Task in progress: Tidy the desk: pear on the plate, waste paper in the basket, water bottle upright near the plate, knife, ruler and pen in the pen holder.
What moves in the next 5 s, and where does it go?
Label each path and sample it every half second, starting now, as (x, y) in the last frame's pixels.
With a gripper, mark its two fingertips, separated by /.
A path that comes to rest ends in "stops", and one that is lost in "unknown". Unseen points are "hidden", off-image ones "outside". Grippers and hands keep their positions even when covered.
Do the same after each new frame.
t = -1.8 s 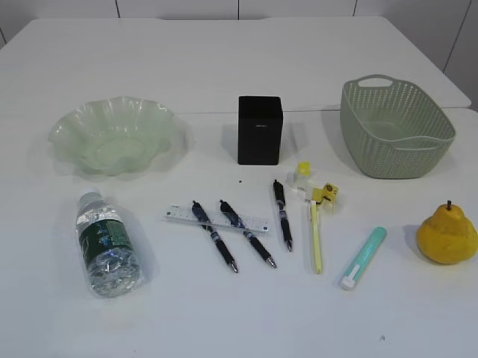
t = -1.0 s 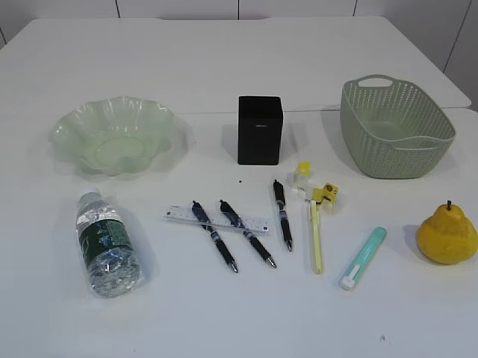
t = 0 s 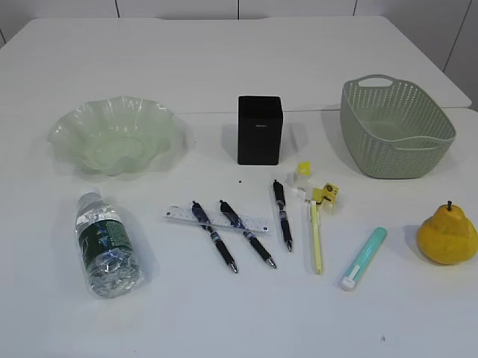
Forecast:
yellow pear: (447, 236) (447, 236) (447, 236) (447, 236) (447, 236) (447, 236) (447, 236) (447, 236) (449, 235) (448, 223) (406, 198)
robot's left gripper: outside outside outside outside outside outside outside/(11, 179) outside/(19, 182) outside/(19, 182) outside/(19, 181) outside/(33, 184)
robot's right gripper: outside outside outside outside (453, 191)/outside (442, 219)/(477, 215) (437, 222)/(470, 217) (439, 220)/(472, 215) (444, 221)/(467, 217) (445, 216)/(467, 213) (427, 177)/(450, 179)

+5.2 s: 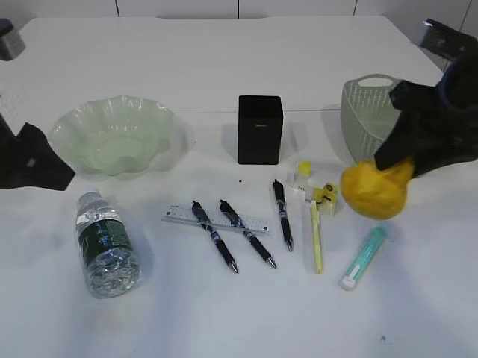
yellow pear: (377, 186) (329, 171) (281, 155) (233, 139) (230, 142) (231, 145) (233, 149) (235, 151) (235, 150) (234, 148) (232, 144)
robot's left gripper: (29, 163)/(64, 179) (103, 155)/(129, 183) (138, 150)/(157, 185) (170, 132)/(190, 174) (181, 123)/(204, 173) (190, 125)/(211, 177) (212, 122)/(233, 172) (219, 131)/(239, 180) (221, 135)/(236, 172) (220, 133)/(236, 170) (219, 129)/(235, 165)
robot's right gripper: (385, 164)/(405, 170) (294, 160)/(313, 167) (247, 147)/(267, 154) (239, 116)/(259, 125) (238, 120)/(258, 129) (238, 122)/(258, 130) (238, 124)/(258, 132) (240, 129)/(260, 137) (240, 129)/(260, 137) (237, 127)/(263, 137) (228, 124)/(267, 136)

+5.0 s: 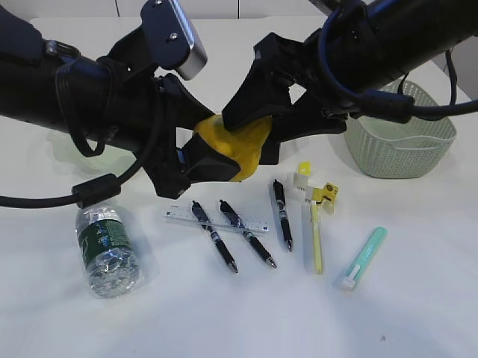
yellow pear: (232, 145) (224, 137) (191, 116) (141, 90) (102, 76) (85, 74) (95, 87) (106, 100) (113, 111) (115, 118) (117, 122)
robot's left gripper: (219, 129)/(235, 165) (215, 120)/(232, 155) (178, 109)/(198, 138) (109, 80)/(135, 97) (53, 54)/(85, 67) (67, 76)/(98, 85) (74, 72)/(104, 79) (90, 96)/(117, 100) (101, 113)/(127, 117) (103, 124)/(129, 127) (102, 124)/(129, 127)
robot's right gripper: (229, 124)/(267, 136) (228, 124)/(268, 135) (240, 127)/(279, 137) (290, 158)/(331, 156) (348, 166)/(389, 151) (393, 189)/(436, 175) (392, 190)/(435, 176) (392, 189)/(435, 176) (393, 189)/(436, 175) stops

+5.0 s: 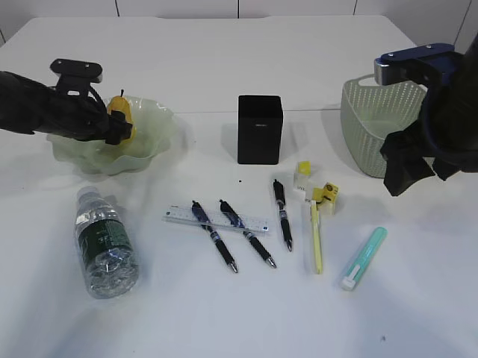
yellow pear: (117, 122) (114, 129) (107, 138) (110, 137) stops
robot's left gripper: (102, 124)/(129, 127) (101, 122)/(134, 127) (99, 105)/(135, 112) (91, 77)/(129, 84) (86, 37)/(123, 48) (73, 9)/(110, 19) (47, 9)/(84, 15) (52, 12)/(88, 17) (55, 13)/(91, 18) (87, 58)/(118, 57) (71, 83)/(105, 86)
robot's right gripper: (396, 188)/(438, 173) (396, 188)/(437, 173) (396, 188)/(437, 173) (395, 188)/(437, 173) (395, 188)/(437, 173) (395, 188)/(437, 173) (395, 188)/(437, 173) (396, 188)/(437, 173) (392, 187)/(434, 173) (387, 189)/(429, 177) (389, 196)/(431, 184)

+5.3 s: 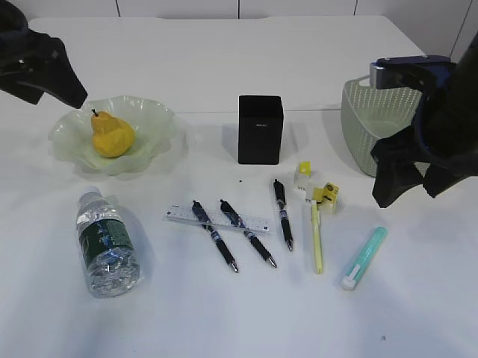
yellow and white waste paper: (314, 187) (314, 187) (314, 187) (314, 187) (318, 189) (318, 191) (317, 192) (315, 193) (316, 193) (317, 192) (319, 178)
robot's left gripper: (43, 94)/(80, 97) (8, 138)/(50, 140) outside/(30, 190) outside/(28, 190) outside/(13, 181) stops
robot's right gripper: (384, 200)/(427, 191) (375, 191)/(418, 182) (349, 168)/(386, 159) (300, 176)/(331, 164) (295, 185)/(325, 173) (297, 193)/(324, 182) (306, 189)/(319, 183) (313, 186)/(315, 185) (314, 185)/(315, 185) (315, 185)/(316, 184) (316, 179)/(317, 179)

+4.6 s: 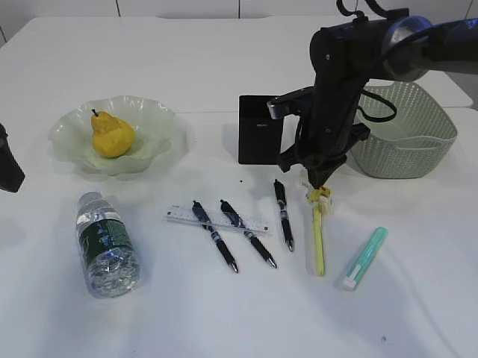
yellow and white waste paper: (318, 192) (319, 174) (327, 155) (358, 132) (388, 108) (409, 111) (417, 145) (417, 145) (417, 146) (417, 146) hidden
robot's left gripper: outside/(13, 181) outside/(13, 182) outside/(13, 182) outside/(14, 181) outside/(14, 180) outside/(23, 174) outside/(24, 174) outside/(24, 174) outside/(24, 174) outside/(26, 167) outside/(29, 164)
robot's right gripper: (316, 184)/(316, 183) (317, 180)/(317, 180) (317, 146)/(318, 146) (352, 109)/(352, 109) (410, 93)/(410, 93) (397, 95)/(397, 95) (385, 113)/(397, 112) (390, 83)/(417, 83) (408, 40)/(439, 41) (362, 112)/(394, 109) (399, 207)/(432, 200)

